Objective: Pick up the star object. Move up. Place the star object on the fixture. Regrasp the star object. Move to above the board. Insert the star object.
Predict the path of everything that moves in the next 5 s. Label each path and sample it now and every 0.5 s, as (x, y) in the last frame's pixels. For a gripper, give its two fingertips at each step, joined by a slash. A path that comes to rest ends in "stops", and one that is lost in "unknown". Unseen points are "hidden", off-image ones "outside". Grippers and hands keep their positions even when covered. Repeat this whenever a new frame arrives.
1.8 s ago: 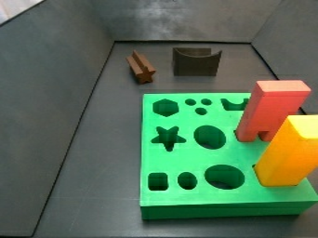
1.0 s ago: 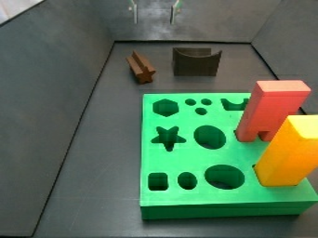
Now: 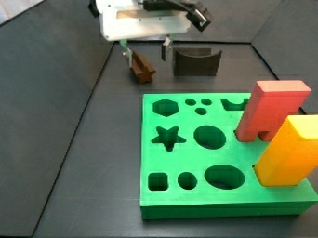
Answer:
brown star peg: (141, 67) (141, 67) (142, 67) (143, 67) (143, 53) (143, 39) (143, 25) (150, 7) (162, 0) (178, 0) (194, 0)
gripper: (163, 62)/(134, 67) (159, 73)/(132, 79) (152, 75)/(139, 77) (153, 74)/(141, 77) (155, 67)/(142, 70) (155, 51)/(142, 54) (155, 32)/(141, 35) (159, 8)/(143, 10) outside outside outside

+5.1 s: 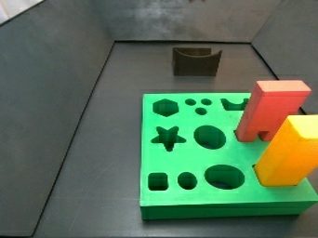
brown star peg: (197, 0) (197, 11) (197, 21) (197, 37) (198, 47) stops
gripper: outside (211, 7)/(196, 8) (211, 7)/(195, 8) (207, 35)/(193, 35) (207, 48)/(193, 48) (207, 48)/(194, 48) (219, 36)/(188, 36) (225, 9)/(191, 9) (230, 2)/outside (228, 2)/outside (226, 2)/outside

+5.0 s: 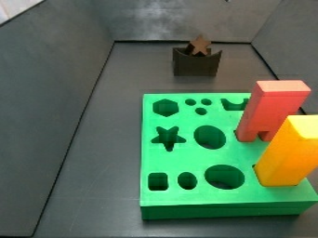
brown star peg: (198, 48) (198, 48) (198, 48) (198, 48) (198, 48) (198, 48) (198, 48) (199, 41) (200, 32) (201, 24) hidden
gripper: (226, 2)/outside outside outside outside outside (213, 21)/(182, 20) (210, 42)/(181, 42) (210, 53)/(181, 54) (202, 52)/(190, 53) (210, 32)/(196, 32) (215, 7)/(200, 7)

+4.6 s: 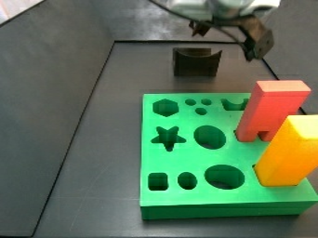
brown star peg: (201, 22) hidden hidden hidden hidden hidden hidden hidden (170, 9) (180, 30) (183, 53)
gripper: (211, 27)/(197, 27) (216, 2)/(201, 1) outside outside outside outside outside outside outside (197, 26)/(166, 23) (201, 55)/(172, 51)

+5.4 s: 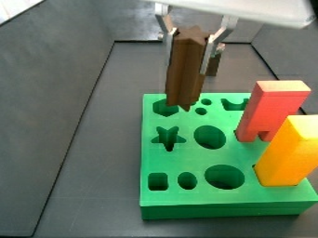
brown star peg: (186, 69) (183, 73) (184, 86) (180, 91) (175, 98) (172, 109) (170, 113) (170, 113) (169, 113) (167, 113) (167, 115)
green shape board: (221, 153) (221, 153) (221, 153) (221, 153) (221, 153) (221, 153) (221, 154) (221, 155) (220, 155) (217, 159) (216, 164)
red two-legged block: (272, 110) (272, 110) (272, 110) (272, 110) (272, 110) (272, 110) (272, 111) (272, 111) (272, 111) (272, 115) (275, 122)
yellow rectangular block: (292, 151) (292, 151) (292, 151) (292, 151) (292, 151) (292, 151) (292, 151) (292, 151) (292, 152) (290, 158) (290, 168)
gripper: (201, 70)/(173, 64) (195, 77)/(169, 68) (195, 90)/(171, 81) (193, 93)/(170, 84) (185, 103)/(162, 93) (182, 113)/(160, 103) (180, 117)/(158, 107) (179, 118)/(157, 107) (178, 119)/(157, 108) (171, 122)/(152, 108) (172, 124)/(155, 110)

